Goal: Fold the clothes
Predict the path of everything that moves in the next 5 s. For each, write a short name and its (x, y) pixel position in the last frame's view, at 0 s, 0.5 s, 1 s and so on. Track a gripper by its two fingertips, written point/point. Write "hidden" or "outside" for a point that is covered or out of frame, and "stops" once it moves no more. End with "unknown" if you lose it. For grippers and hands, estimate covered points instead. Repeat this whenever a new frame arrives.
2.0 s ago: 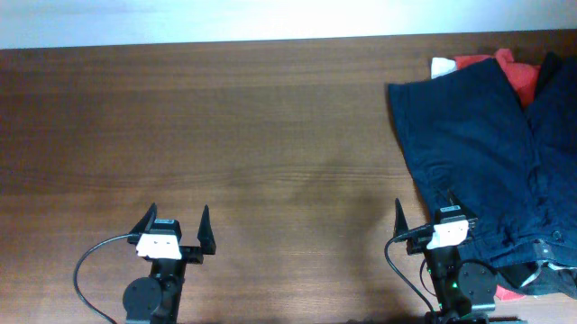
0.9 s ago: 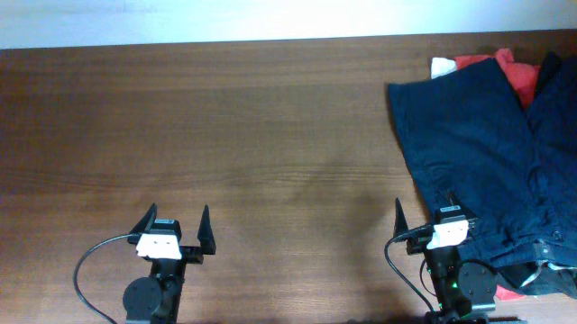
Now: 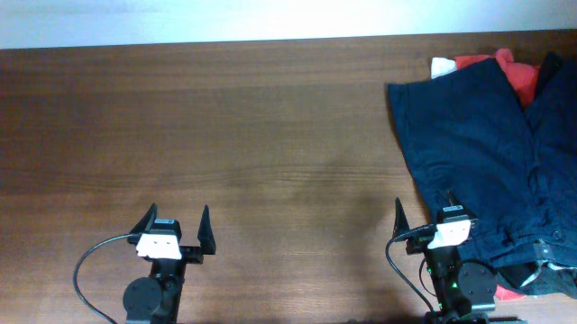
navy blue shorts: (503, 162) (503, 162) (503, 162) (503, 162) (496, 158) (400, 145) (376, 142) (372, 144) (211, 151) (222, 154) (268, 166)
robot's left gripper: (156, 205)/(205, 207) (155, 187)/(205, 189) (172, 164)/(217, 167) (172, 164)/(217, 167) (172, 163)/(217, 166) (172, 163)/(217, 166) (256, 196)/(290, 193) (328, 226)/(328, 226) (103, 159)/(135, 128) (167, 218)/(207, 195) (170, 213)/(210, 190)
robot's right gripper: (398, 200)/(446, 193) (410, 180)/(460, 177) (390, 120)/(416, 115) (399, 124)/(411, 122) (413, 65)/(413, 65) (262, 111)/(298, 89) (443, 135)/(489, 146) (442, 135)/(488, 148) (437, 133)/(481, 147) (342, 174)/(368, 179) (437, 211)/(437, 211)

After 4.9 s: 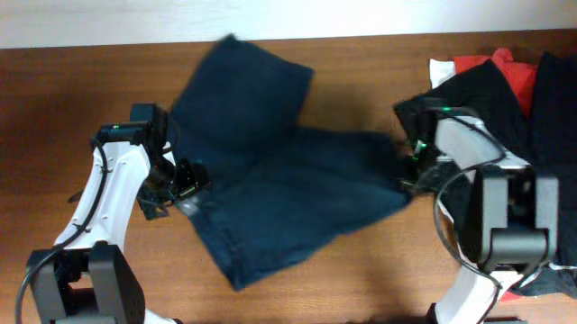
navy blue shorts: (269, 167) (263, 161) (257, 154) (252, 147) (270, 148) (288, 150) (311, 155) (292, 157) (267, 164) stops
robot's left gripper: (170, 214)/(210, 191) (186, 204)/(206, 190) (167, 131)/(167, 131) (151, 191)/(172, 177) (206, 262)/(218, 237) (209, 229)/(210, 228) (223, 221)/(224, 221) (200, 211)/(201, 211) (182, 205)/(184, 201) stops
robot's right gripper: (412, 196)/(413, 196) (445, 219)/(445, 219) (398, 201)/(399, 202) (368, 193)/(369, 193) (381, 188)/(382, 188) (402, 170)/(402, 170) (447, 108)/(448, 108) (363, 68)/(364, 68) (348, 52)/(350, 51) (343, 126)/(346, 125) (323, 123)/(340, 120)

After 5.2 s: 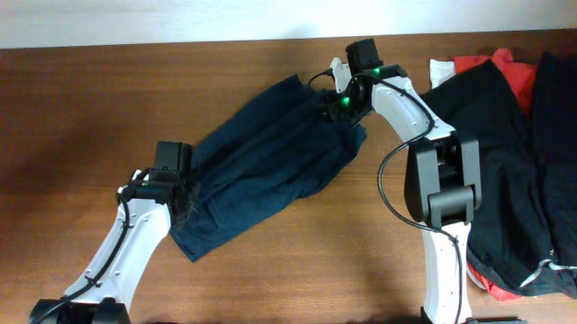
navy blue shorts: (267, 164) (267, 163) (259, 163) (261, 161) (281, 163) (269, 161) (250, 158) (231, 156) (238, 153) (246, 152) (258, 148)
robot's left gripper: (179, 207)/(181, 201) (175, 209)/(178, 202) (148, 206)/(153, 185) (182, 222)/(199, 196) (176, 179)/(203, 153) (177, 208)/(211, 191) (191, 203)/(191, 203) (153, 146)/(153, 146) (180, 135)/(180, 135) (178, 134)/(178, 134) (195, 116)/(195, 116)
robot's right gripper: (318, 114)/(335, 112) (307, 71)/(307, 71) (278, 75)/(312, 68) (343, 134)/(355, 131) (398, 175)/(413, 174) (395, 133)/(420, 134) (389, 134)/(410, 134) (282, 158)/(282, 158) (233, 214)/(233, 214) (271, 171)/(272, 171) (333, 167)/(334, 166)

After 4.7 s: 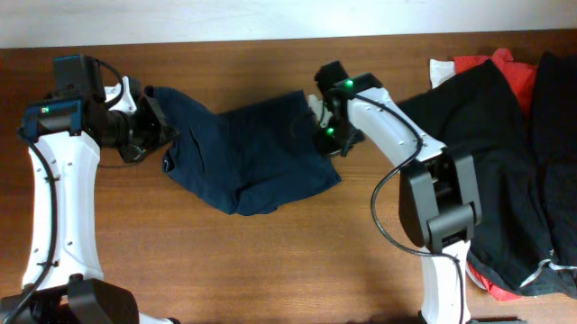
navy blue shorts: (249, 152) (264, 145) (269, 149) (269, 154) (268, 158) (252, 160) (179, 150) (118, 142) (105, 148) (74, 157) (38, 166)
robot's left gripper: (177, 132)/(177, 132) (219, 109)/(219, 109) (294, 121)/(294, 121) (234, 84)/(247, 80) (216, 147)/(229, 145) (203, 119)/(244, 119) (191, 152)/(191, 152) (40, 129)/(70, 128) (188, 113)/(218, 108) (96, 162)/(127, 151) (101, 146)/(135, 137)
robot's right gripper: (328, 155)/(330, 155) (326, 172)/(327, 172) (323, 177)/(328, 176) (357, 121)/(373, 120) (303, 202)/(314, 198) (339, 154)/(362, 147) (353, 154)/(377, 148) (366, 154)/(390, 151) (367, 155)/(390, 152) (368, 157)/(391, 154) (369, 162)/(393, 158)

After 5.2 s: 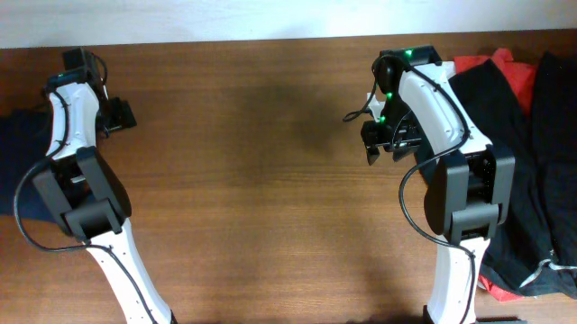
robot's left gripper: (94, 137)/(128, 127) (99, 121)/(131, 110) (182, 161)/(223, 160) (157, 155)/(205, 155) (124, 213)/(182, 209) (130, 233)/(185, 229) (130, 234)/(185, 230) (130, 234)/(185, 230) (122, 241)/(179, 235) (143, 209)/(192, 203) (145, 208)/(194, 204)
robot's right gripper: (370, 164)/(394, 161) (364, 163)/(398, 159) (388, 160)/(426, 171) (408, 140)/(452, 146) (394, 198)/(442, 189) (410, 231)/(461, 223) (406, 197)/(455, 191) stops

